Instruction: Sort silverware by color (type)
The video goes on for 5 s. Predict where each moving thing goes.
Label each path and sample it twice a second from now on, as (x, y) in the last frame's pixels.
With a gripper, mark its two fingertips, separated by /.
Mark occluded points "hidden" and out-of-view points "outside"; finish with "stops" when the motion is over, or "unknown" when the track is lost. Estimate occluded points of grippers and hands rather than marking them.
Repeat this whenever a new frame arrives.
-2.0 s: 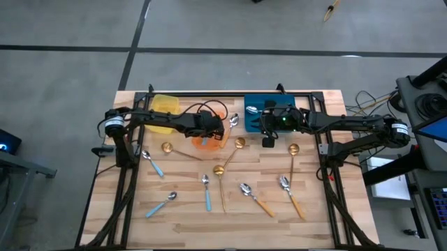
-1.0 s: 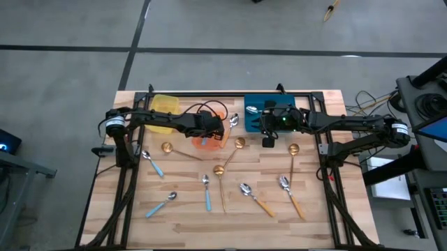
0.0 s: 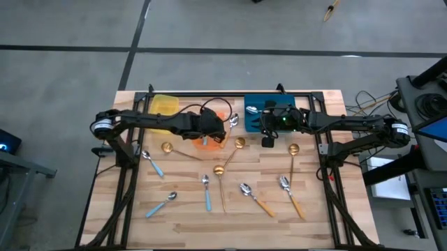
gold spoon: (293, 165) (293, 165) (293, 165) (293, 165) (293, 165) (293, 165) (293, 165) (295, 163) (289, 155) (272, 144) (246, 139)
robot's left gripper: (209, 123)/(213, 126) (202, 137)/(205, 142) (198, 142)/(200, 148) (195, 140)/(197, 146) (200, 139)/(202, 145) (201, 139)/(203, 146) (201, 139)/(203, 145) (201, 139)/(203, 145) (202, 140)/(204, 146) (205, 141)/(207, 147) (217, 145)/(219, 151)
robot's right gripper: (251, 125)/(251, 122) (251, 125)/(252, 123) (250, 143)/(251, 141) (274, 156)/(276, 155) (294, 156)/(296, 156) (292, 159)/(297, 158) (292, 159)/(297, 158) (293, 157)/(294, 157) (289, 152)/(290, 152) (266, 136)/(266, 136) (239, 135)/(239, 135)

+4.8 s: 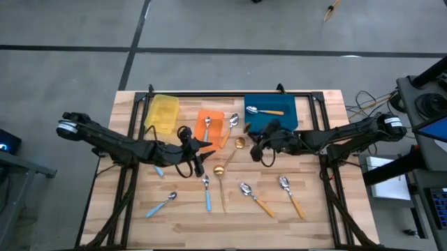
gold spoon: (254, 137) (235, 141) (228, 141) (222, 140) (215, 140) (205, 133) (195, 126) (186, 121) (178, 119) (173, 118) (185, 120)
robot's left gripper: (213, 144)/(215, 150) (214, 136)/(218, 141) (214, 132)/(219, 140) (210, 130)/(215, 136) (211, 132)/(212, 133) (212, 133)/(212, 133) (201, 125)/(201, 125) (180, 106)/(180, 106) (166, 106)/(166, 106) (175, 108)/(175, 108) (191, 112)/(191, 112)
robot's right gripper: (247, 134)/(247, 134) (230, 136)/(231, 136) (222, 137)/(222, 136) (211, 134)/(211, 134) (211, 134)/(211, 134) (210, 136)/(212, 133) (218, 135)/(220, 130) (231, 125)/(233, 121) (230, 124)/(231, 120) (224, 126)/(224, 123) (210, 136)/(210, 129)

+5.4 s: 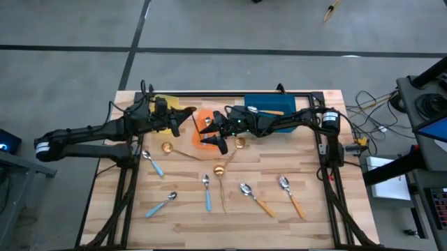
gold spoon: (195, 122) (196, 122) (198, 122) (199, 123) (199, 122) (200, 120) (202, 117) (201, 116) (200, 116) (186, 111) (172, 106)
robot's left gripper: (192, 111)/(192, 111) (193, 111)/(193, 111) (195, 111)/(195, 111) (195, 110)/(195, 112) (193, 108)/(196, 114) (192, 110)/(196, 118) (195, 112)/(201, 119) (200, 106)/(207, 112) (204, 109)/(204, 109) (196, 107)/(197, 108) (169, 106)/(169, 106)
robot's right gripper: (200, 140)/(200, 133) (199, 135)/(200, 129) (199, 135)/(199, 131) (199, 133)/(199, 133) (199, 132)/(199, 131) (200, 128)/(200, 128) (203, 122)/(203, 122) (203, 122)/(203, 122) (203, 122)/(203, 121) (205, 124)/(208, 117) (222, 124)/(225, 117)

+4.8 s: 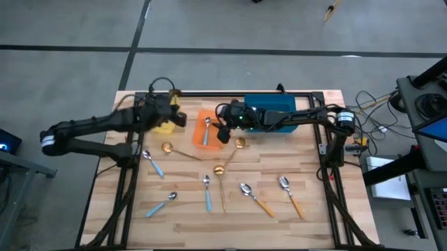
gold spoon: (174, 106) (168, 107) (164, 109) (163, 114) stops
robot's left gripper: (178, 106)/(178, 106) (166, 108)/(166, 108) (167, 112)/(167, 113) (165, 119)/(165, 119) (162, 119)/(162, 119) (163, 119)/(163, 119) (163, 117)/(164, 117) (164, 116)/(164, 116) (163, 118)/(163, 118) stops
robot's right gripper: (213, 123)/(216, 116) (234, 123)/(237, 115) (248, 123)/(250, 114) (248, 127)/(249, 118) stops

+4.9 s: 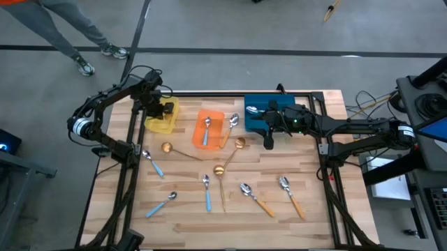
robot's left gripper: (161, 119)/(162, 119) (159, 119)/(165, 119) (161, 104)/(168, 105) (190, 104)/(195, 109) (198, 136)/(201, 144) (202, 139)/(203, 148) (202, 144)/(203, 153) (201, 148)/(202, 157) stops
robot's right gripper: (248, 128)/(249, 119) (248, 128)/(249, 119) (248, 128)/(249, 119) (248, 127)/(249, 119) (246, 136)/(248, 129) (239, 164)/(240, 157) (248, 184)/(251, 176) (257, 199)/(261, 192) (258, 203)/(262, 195) (255, 200)/(260, 192) (252, 201)/(256, 194)

